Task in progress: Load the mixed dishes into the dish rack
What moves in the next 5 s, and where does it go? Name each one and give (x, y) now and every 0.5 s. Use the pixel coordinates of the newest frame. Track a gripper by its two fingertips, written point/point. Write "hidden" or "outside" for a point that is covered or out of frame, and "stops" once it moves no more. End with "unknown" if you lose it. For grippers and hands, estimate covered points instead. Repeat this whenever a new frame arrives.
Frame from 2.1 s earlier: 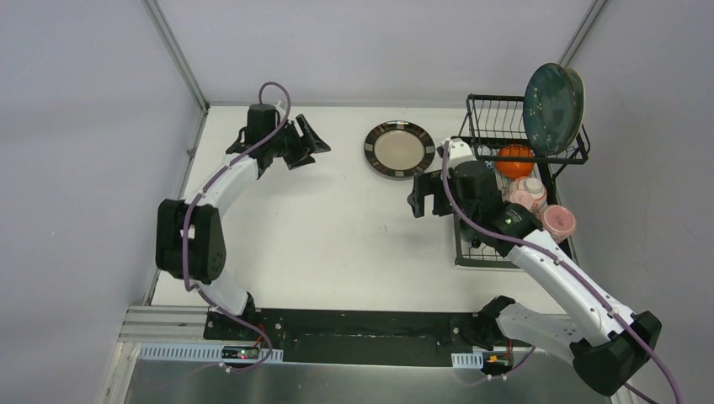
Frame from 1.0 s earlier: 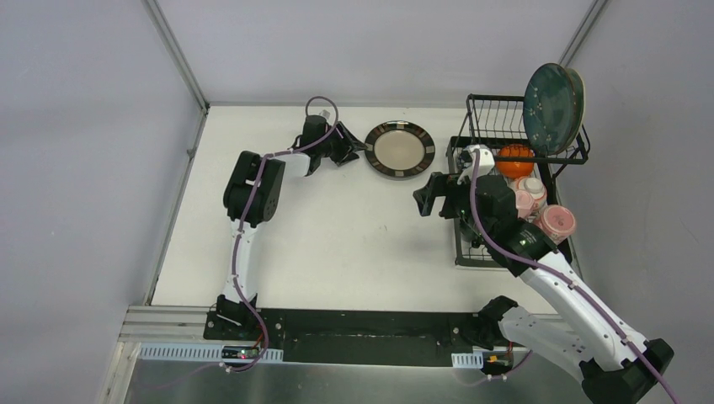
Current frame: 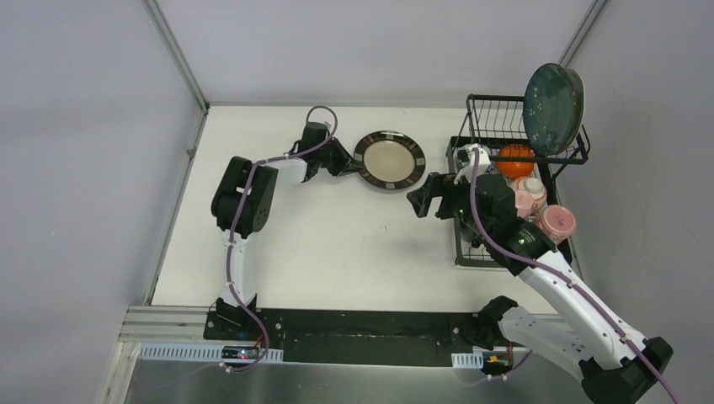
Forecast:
cream plate with dark striped rim: (389, 160) (363, 184) (343, 202) (336, 214) (336, 215) (336, 215) (336, 215) (333, 214) (332, 214) (332, 212) (338, 194)
left gripper: (364, 165)/(360, 169) (336, 188)/(332, 191) (315, 208)/(312, 212) (308, 225)/(305, 229) (309, 226)/(305, 230) (309, 227)/(306, 230) (309, 227)/(306, 230) (307, 227)/(304, 230) (307, 227)/(303, 232) (308, 228)/(303, 233) (315, 207)/(301, 222)
right gripper: (406, 195)/(419, 217) (396, 199)/(407, 216) (381, 205)/(391, 215) (368, 193)/(377, 199) (368, 196)/(377, 201) (362, 197)/(369, 203) (356, 198)/(362, 205) (356, 198)/(361, 203) (354, 197)/(359, 201) (355, 195)/(359, 198) (363, 177)/(366, 181)

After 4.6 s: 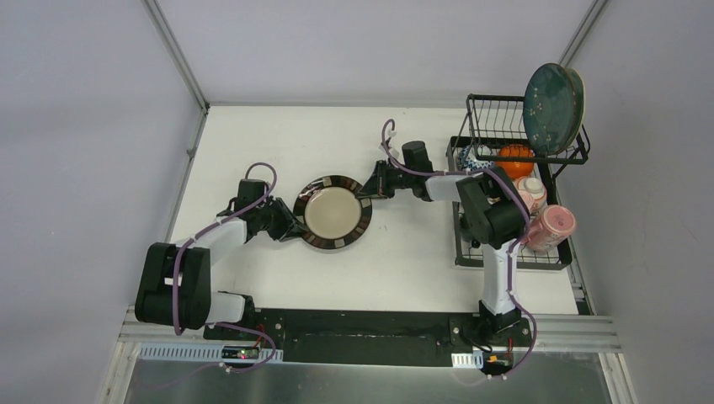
cream plate with dark striped rim: (332, 212) (339, 190) (361, 154) (393, 109) (456, 75) (516, 64) (539, 73) (544, 83) (542, 89) (536, 95) (530, 101)
left gripper: (308, 228)/(303, 233) (317, 202)/(300, 219) (311, 188)/(291, 202) (305, 191)/(283, 197) (301, 203)/(280, 207) stops
right gripper: (356, 194)/(359, 198) (365, 173)/(368, 176) (390, 143)/(393, 147) (425, 104)/(428, 108) (487, 79)/(490, 84) (546, 75)/(549, 80) (565, 82)/(567, 87) (564, 88)/(568, 92) (548, 86)/(554, 89) (537, 89)/(544, 91) (529, 92)/(537, 94)

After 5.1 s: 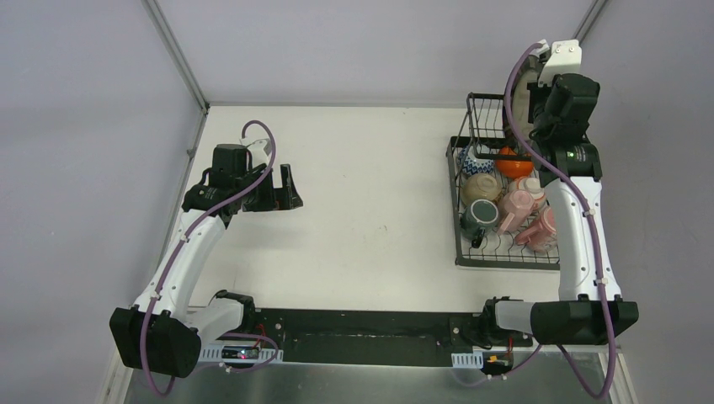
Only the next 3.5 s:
right gripper: (528, 93)/(535, 95) (525, 93)/(534, 95) (519, 93)/(533, 98) (502, 98)/(522, 107) (447, 127)/(464, 142) (401, 174)/(414, 191) (395, 196)/(410, 214) (392, 198)/(407, 215)

